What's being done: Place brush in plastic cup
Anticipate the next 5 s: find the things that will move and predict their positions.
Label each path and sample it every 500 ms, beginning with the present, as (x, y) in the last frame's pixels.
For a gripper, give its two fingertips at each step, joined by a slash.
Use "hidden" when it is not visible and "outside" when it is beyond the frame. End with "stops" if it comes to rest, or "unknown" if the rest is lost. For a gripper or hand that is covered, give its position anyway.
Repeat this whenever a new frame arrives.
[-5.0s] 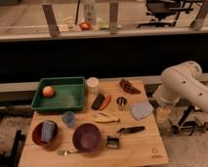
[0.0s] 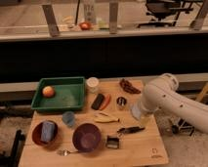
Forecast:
robot's right gripper: (141, 124)/(135, 100) (140, 123)/(134, 100) (138, 122)/(133, 99) (136, 121)/(131, 98) (134, 119)/(129, 97) (133, 119)/(128, 97) (132, 126)/(126, 104) (130, 132)/(122, 111) (127, 138)/(119, 118) (128, 142)/(119, 121) (128, 142)/(120, 124)

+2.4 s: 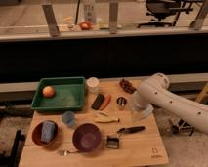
black-handled roller brush: (124, 136) (124, 136) (124, 136) (124, 136) (124, 136) (124, 136) (126, 139) (124, 137) (123, 135) (121, 133) (120, 131)
robot's right gripper: (133, 119)/(129, 97) (132, 124)/(126, 102) (131, 130)/(124, 109) (128, 137)/(119, 117) (128, 141)/(119, 121) (128, 143)/(119, 123) (126, 137)/(122, 129) (124, 132)/(124, 131) (125, 131)/(124, 130) (126, 128)/(126, 127) (126, 127)/(124, 121)

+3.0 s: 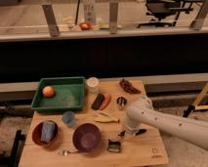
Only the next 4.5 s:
black-handled roller brush: (126, 139) (124, 137) (123, 135) (121, 133) (120, 131) (118, 129) (117, 127) (115, 125) (114, 123) (112, 121)
robot's right gripper: (126, 137)/(122, 129) (124, 132)/(124, 131) (125, 131)/(124, 130) (126, 128)/(126, 127) (126, 127)/(124, 121) (125, 126)/(122, 119) (121, 123)/(119, 119) (117, 121)/(116, 117) (114, 118)/(113, 116) (110, 115)/(109, 113)

